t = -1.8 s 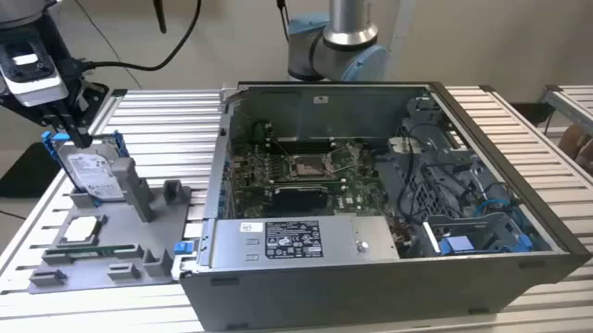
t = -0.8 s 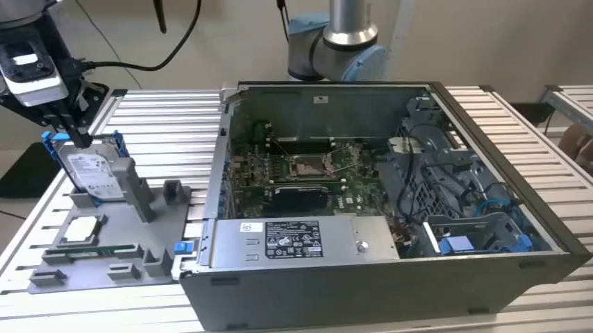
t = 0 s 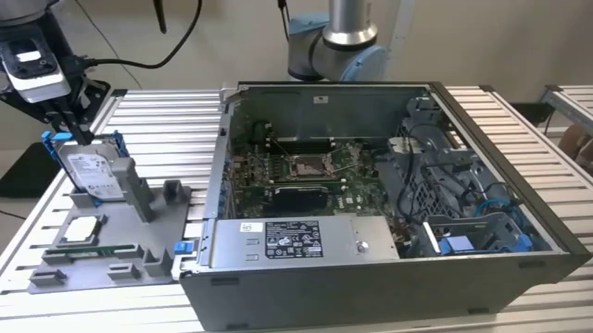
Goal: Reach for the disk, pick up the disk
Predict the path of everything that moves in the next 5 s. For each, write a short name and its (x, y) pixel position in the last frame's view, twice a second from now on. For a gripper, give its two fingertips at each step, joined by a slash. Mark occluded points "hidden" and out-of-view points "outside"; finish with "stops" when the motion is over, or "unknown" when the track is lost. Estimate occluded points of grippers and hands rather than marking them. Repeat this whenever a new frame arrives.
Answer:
gripper: (98, 150)/(98, 150) (90, 143)/(90, 143) (80, 140)/(80, 140) (77, 136)/(77, 136) stops

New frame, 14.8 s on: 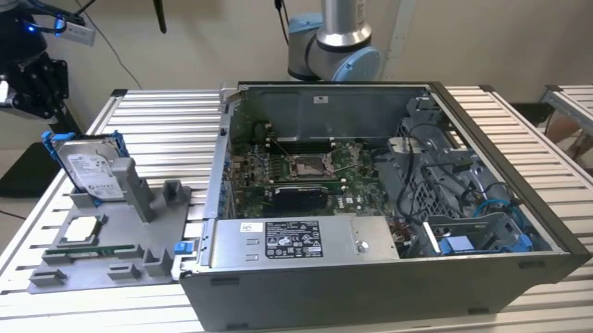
gripper: (72, 140)/(72, 140) (71, 139)/(71, 139) (69, 139)/(69, 139) (75, 115)/(55, 153) (75, 115)/(55, 153) (75, 115)/(55, 153) (75, 116)/(55, 154) (78, 120)/(58, 157) (79, 122)/(61, 160) (80, 125)/(63, 162) (79, 127)/(66, 165)

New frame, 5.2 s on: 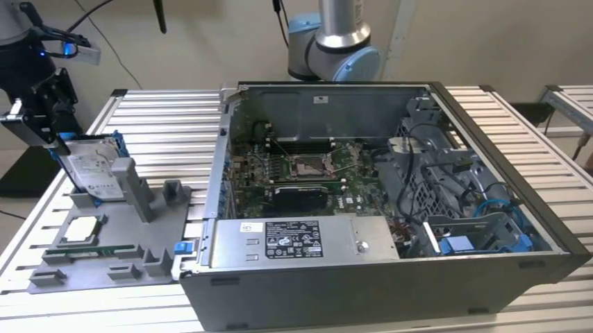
gripper: (80, 129)/(67, 166) (82, 133)/(69, 170) (84, 136)/(72, 174) (86, 140)/(74, 178) (88, 144)/(77, 181) (90, 147)/(79, 184) (91, 148)/(80, 186) (91, 148)/(81, 186) (89, 171)/(89, 171) stops

